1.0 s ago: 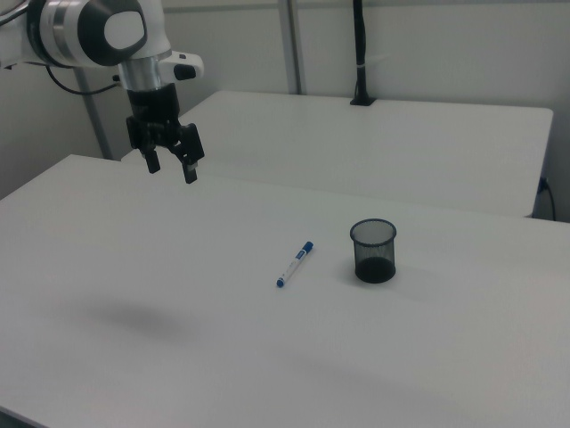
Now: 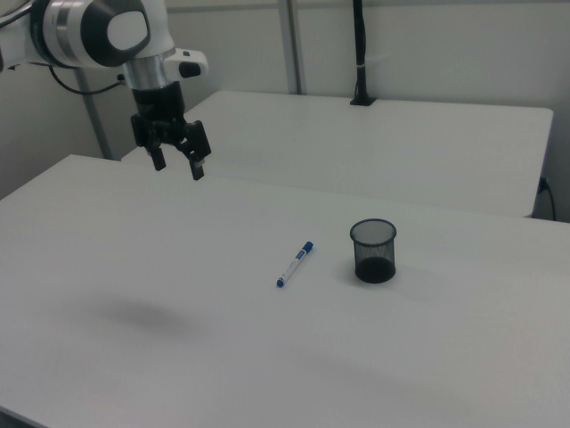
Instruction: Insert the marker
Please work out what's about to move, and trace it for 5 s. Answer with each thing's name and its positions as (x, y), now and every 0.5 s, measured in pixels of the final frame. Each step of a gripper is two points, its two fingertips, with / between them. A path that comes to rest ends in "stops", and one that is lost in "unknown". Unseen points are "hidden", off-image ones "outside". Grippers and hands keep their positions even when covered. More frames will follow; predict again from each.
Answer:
blue and white marker: (295, 264) (295, 264) (295, 264) (295, 264) (296, 263) (298, 261) (307, 241) (328, 193) (359, 187) (383, 191) (381, 198)
gripper: (199, 177)/(164, 169) (250, 184)/(216, 174) (304, 217)/(271, 207) (322, 243)/(292, 235) (320, 253)/(301, 249) (312, 256)/(305, 254) (316, 238)/(311, 237) (340, 178)/(334, 177) (385, 163)/(379, 161) (400, 176)/(394, 173) (399, 196)/(393, 194)

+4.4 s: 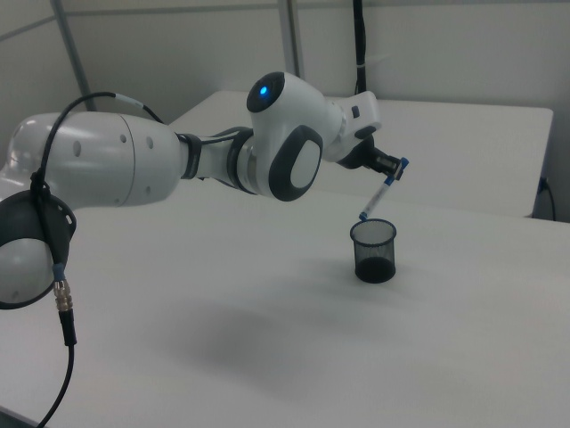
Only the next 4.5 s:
blue and white marker: (384, 189) (382, 196) (380, 204) (378, 211) (377, 213) (376, 214) (376, 224) (377, 239) stops
gripper: (399, 175)/(393, 172) (399, 191)/(393, 189) (398, 198)/(392, 196) (394, 196)/(388, 194) (395, 194)/(389, 192) (392, 204)/(386, 202) (389, 192)/(372, 186) (393, 177)/(359, 167) (353, 172)/(321, 164) (257, 164)/(224, 161)

